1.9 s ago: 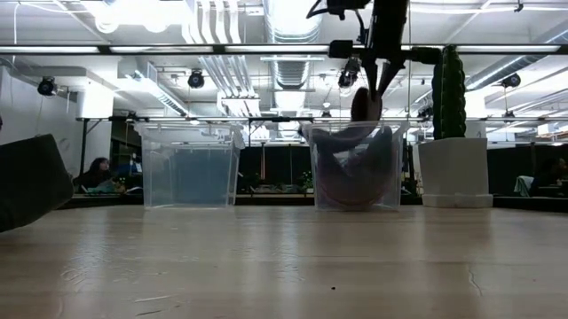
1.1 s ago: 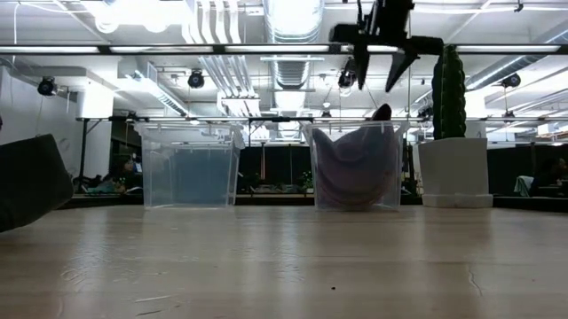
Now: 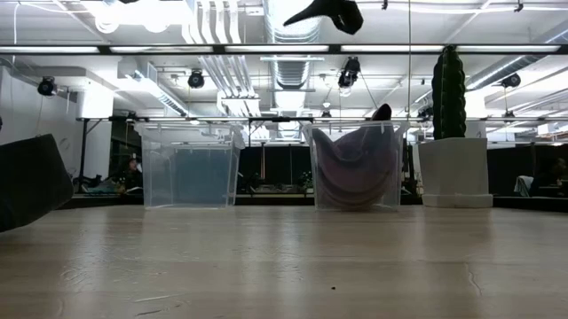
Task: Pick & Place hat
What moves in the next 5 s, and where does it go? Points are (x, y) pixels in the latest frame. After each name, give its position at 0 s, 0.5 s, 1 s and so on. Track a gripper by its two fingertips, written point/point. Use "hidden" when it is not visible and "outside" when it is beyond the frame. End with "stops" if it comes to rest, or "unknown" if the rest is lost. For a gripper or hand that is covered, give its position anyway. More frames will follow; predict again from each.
robot's left gripper: outside outside outside (149, 8)/outside (140, 14)/outside (97, 63)/(117, 45) (110, 50)/(134, 33) outside outside outside outside
robot's right gripper: outside/(283, 25) outside/(266, 6) outside/(214, 10) outside/(126, 48) outside outside outside outside outside outside outside

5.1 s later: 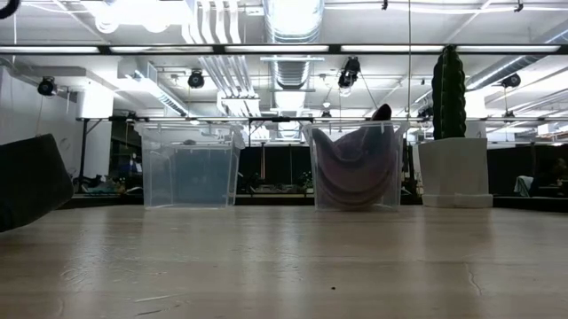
gray-green cap: (18, 182) (18, 182) (30, 176) (67, 161) (98, 180) (98, 180) (98, 180) (101, 188) (113, 210) (226, 73) (241, 1)
robot's left gripper: outside outside outside outside outside outside outside outside outside (165, 74)/(166, 73) outside

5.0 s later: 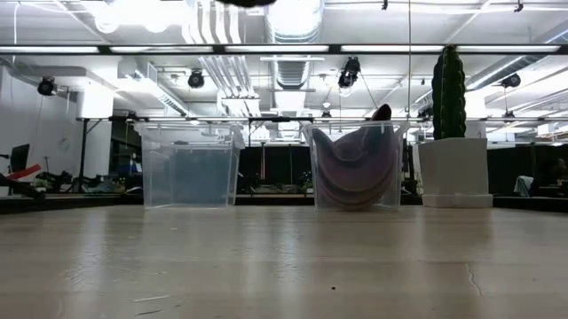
gray-green cap: (241, 1) (222, 2) (198, 49) (188, 88) (198, 115) (207, 146) (206, 178) (207, 183) stops
clear plastic bin: (190, 165) (190, 165) (190, 165) (193, 165) (202, 164) (212, 164) stops
robot's left gripper: outside outside (166, 25)/(166, 25) (172, 73)/(172, 73) (182, 106)/(183, 106) (182, 116)/(187, 115) (174, 105)/(188, 100) (209, 53)/(220, 40) (226, 26)/(236, 10) (241, 10)/outside outside
robot's right gripper: outside outside outside outside outside outside outside outside outside/(448, 4) outside outside

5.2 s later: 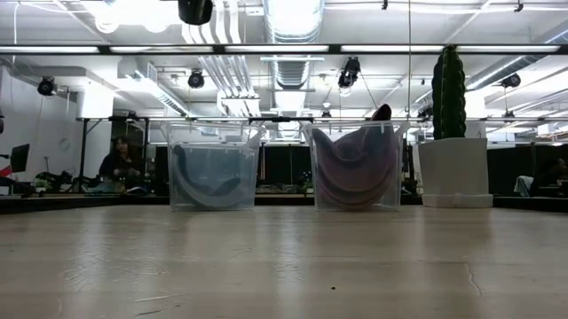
dark green cap: hidden hidden hidden hidden hidden (498, 147) (394, 67) (305, 26) (281, 11) (259, 21) (238, 52)
robot's left gripper: outside outside outside outside outside outside outside outside outside outside (198, 11)/(198, 10)
robot's right gripper: outside outside outside outside outside outside (442, 51)/(442, 51) (355, 24)/(355, 24) outside/(328, 0) outside outside/(326, 1)

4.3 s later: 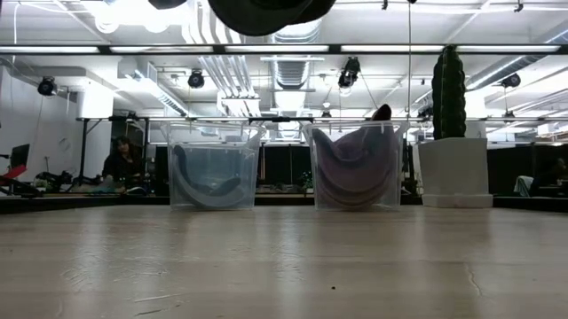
dark green cap: (268, 8) (246, 39) (225, 71) (208, 100) (208, 122) (209, 144) (207, 162) stops
robot's left gripper: outside (214, 0)/(214, 0) (194, 26)/(194, 26) (177, 86)/(177, 86) (181, 101)/(182, 101) (184, 119)/(187, 117) (191, 107)/(205, 96) (209, 86)/(212, 82) (220, 34)/(220, 34) outside outside

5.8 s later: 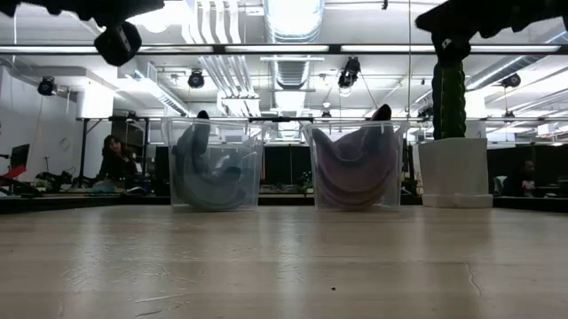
robot's left gripper: outside outside (133, 18)/(132, 18) (115, 31)/(115, 30) (100, 49)/(100, 49) (101, 45)/(101, 45) (107, 53)/(107, 53) stops
robot's right gripper: (414, 25)/(414, 25) (444, 5)/(444, 6) (452, 19)/(452, 19) (460, 19)/(460, 19) (465, 23)/(465, 23) (473, 38)/(473, 38) (467, 54)/(467, 54) (466, 62)/(466, 62) stops

